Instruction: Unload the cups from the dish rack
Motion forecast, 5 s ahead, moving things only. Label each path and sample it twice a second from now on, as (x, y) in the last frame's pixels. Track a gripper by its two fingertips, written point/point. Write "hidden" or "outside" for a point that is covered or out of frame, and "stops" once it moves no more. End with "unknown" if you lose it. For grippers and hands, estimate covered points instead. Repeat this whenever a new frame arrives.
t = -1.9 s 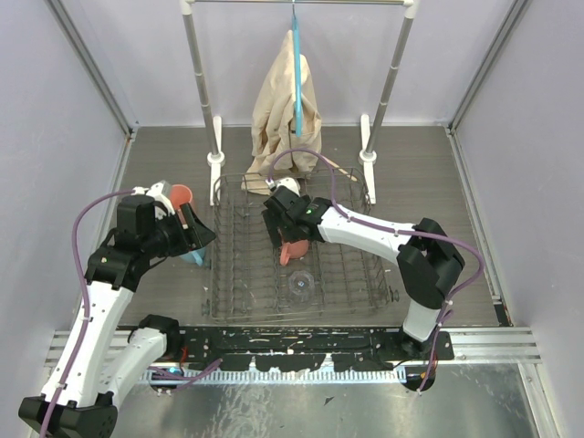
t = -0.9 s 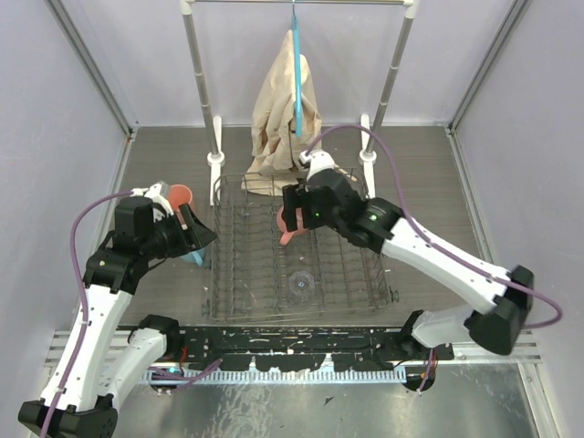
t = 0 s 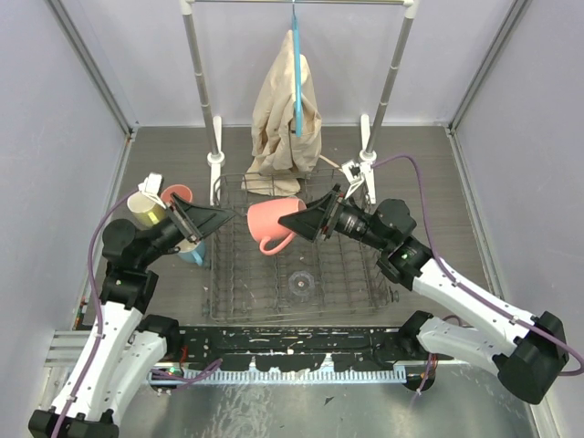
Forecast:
coral pink mug with handle: (275, 223) (267, 224) (266, 224) (266, 225) (252, 223) (199, 194) (175, 173) (165, 168) (158, 165) (157, 173) (157, 179)
robot's left gripper: (232, 215)/(233, 211) (248, 222)/(245, 223) (259, 225)/(258, 225) (258, 225)/(258, 225) (250, 223)/(250, 223) (199, 187)/(200, 187) (178, 162)/(179, 162) (171, 151)/(172, 151) (164, 153)/(165, 152) (161, 162)/(162, 162) (163, 169)/(164, 169)
robot's right gripper: (280, 219)/(289, 211) (274, 217)/(279, 210) (274, 218)/(279, 210) (275, 222)/(279, 213) (298, 216)/(304, 204) (311, 222)/(324, 208) (318, 229)/(336, 214) (316, 232)/(336, 218) stops

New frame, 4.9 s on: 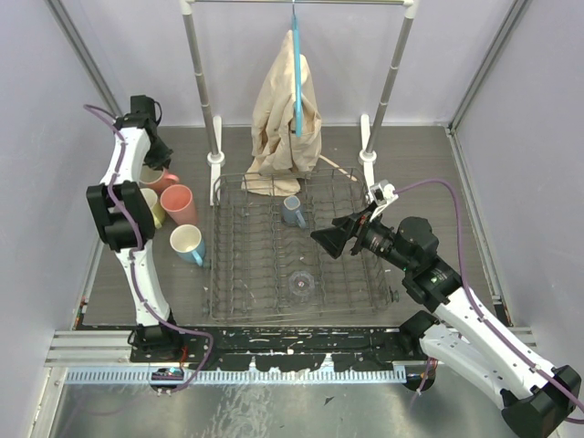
robot's left gripper: (163, 168)/(163, 168) (164, 172)/(166, 171) (163, 170)/(169, 166) (158, 171)/(173, 160) (146, 147)/(162, 132) (178, 193)/(196, 181) (184, 223)/(202, 213) (182, 227)/(201, 218) (183, 229)/(202, 220) (183, 230)/(202, 220) (202, 227)/(217, 218)
robot's right gripper: (313, 232)/(333, 220) (313, 232)/(333, 220) (313, 231)/(333, 220) (313, 231)/(334, 220) (308, 232)/(331, 225) (294, 233)/(322, 225) (281, 214)/(309, 205) (278, 211)/(305, 201) (284, 211)/(303, 205) (292, 205)/(312, 199) (290, 209)/(307, 202)

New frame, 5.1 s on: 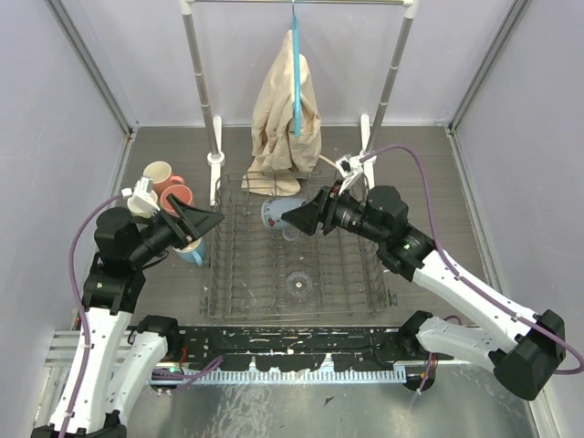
small grey-blue mug: (283, 215) (266, 222) (257, 221) (254, 223) (256, 222) (256, 221) (244, 224) (190, 219) hidden (142, 250) (151, 255)
robot's left gripper: (211, 223)/(222, 214) (224, 212)/(226, 212) (245, 225)/(245, 228) (262, 229)/(264, 229) (251, 225)/(255, 227) (257, 221)/(257, 221) (250, 225)/(250, 225) (184, 219)/(184, 219) (153, 237)/(153, 237) (151, 240)/(151, 240) (162, 243)/(162, 243)
robot's right gripper: (284, 215)/(296, 209) (272, 218)/(273, 213) (262, 218)/(263, 215) (259, 220)/(260, 217) (261, 220)/(262, 216) (263, 217)/(264, 213) (274, 215)/(275, 211) (295, 213)/(300, 207) (302, 223)/(314, 216) (306, 226)/(319, 217) (306, 226)/(319, 218)

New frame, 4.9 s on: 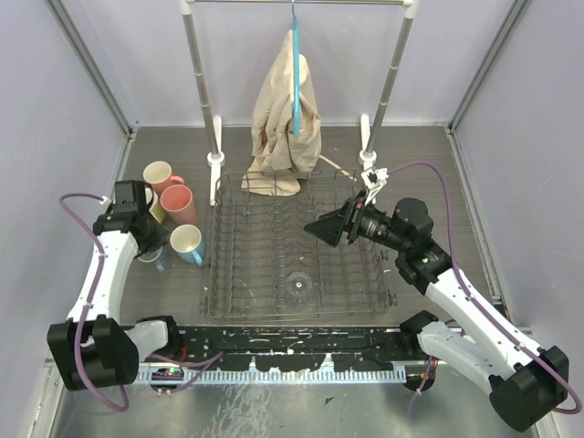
robot's left gripper: (162, 244)/(162, 244) (162, 247)/(162, 247) (162, 249)/(163, 248) (153, 246)/(165, 235) (158, 229)/(173, 214) (180, 234)/(198, 223) (179, 238)/(197, 228) (182, 242)/(200, 233) stops
robot's right gripper: (306, 226)/(320, 217) (305, 226)/(319, 218) (306, 226)/(320, 217) (306, 226)/(319, 218) (301, 238)/(317, 234) (293, 277)/(317, 267) (290, 286)/(315, 273) (282, 285)/(310, 271) (285, 285)/(313, 271) (283, 288)/(311, 273) (287, 293)/(314, 274)

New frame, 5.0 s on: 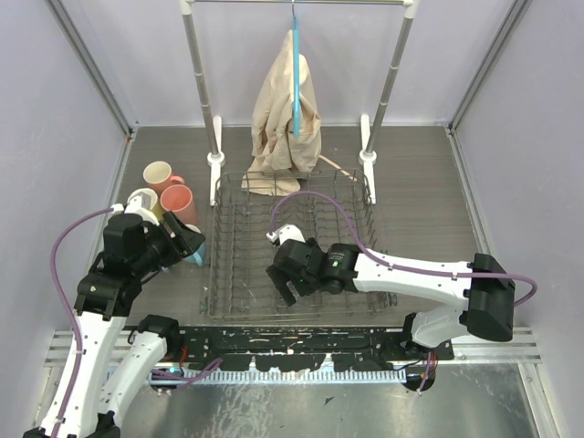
clear glass tumbler: (298, 286) (298, 286) hidden hidden hidden (289, 249) (280, 231) (265, 235) (255, 235) (250, 235) (242, 233)
robot's left gripper: (185, 245)/(203, 236) (185, 245)/(203, 236) (185, 245)/(203, 236) (186, 245)/(204, 236) (185, 247)/(204, 238) (196, 241)/(212, 232) (214, 225)/(221, 217) (228, 223)/(230, 216) (245, 229)/(245, 224) (250, 232)/(250, 232) (247, 230)/(247, 230)
robot's right gripper: (287, 294)/(314, 274) (286, 298)/(310, 275) (284, 299)/(304, 279) (284, 297)/(303, 279) (283, 278)/(305, 260) (288, 255)/(310, 237) (280, 237)/(295, 224) (269, 238)/(277, 224) (260, 237)/(268, 224) (257, 239)/(263, 226) (264, 238)/(274, 222)

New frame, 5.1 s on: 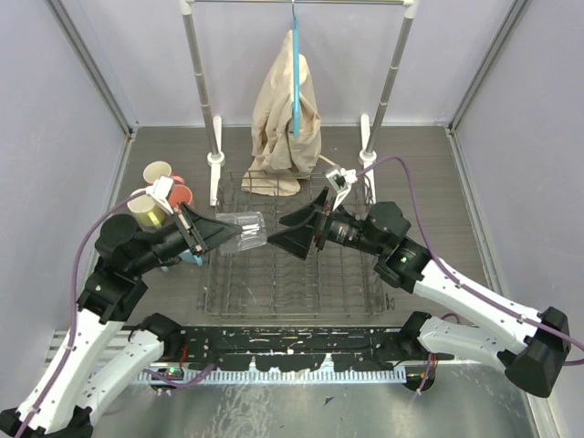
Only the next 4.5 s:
clear glass tumbler: (240, 232) (185, 245) (151, 257) (131, 246) (120, 235) (122, 234) (128, 238) stops
robot's left gripper: (241, 228)/(241, 228) (190, 237)/(190, 237) (159, 250)/(159, 250) (135, 239)/(135, 239) (122, 222)/(122, 222) (124, 223)/(124, 223) (136, 230)/(136, 230) (140, 234)/(142, 232) (135, 237)/(146, 226) (133, 225)/(151, 200)
robot's right gripper: (269, 237)/(280, 220) (283, 243)/(300, 225) (292, 248)/(310, 227) (298, 252)/(315, 230) (298, 255)/(315, 232) (298, 255)/(315, 233) (296, 255)/(313, 234) (295, 255)/(313, 234) (295, 255)/(313, 233) (294, 250)/(315, 233)

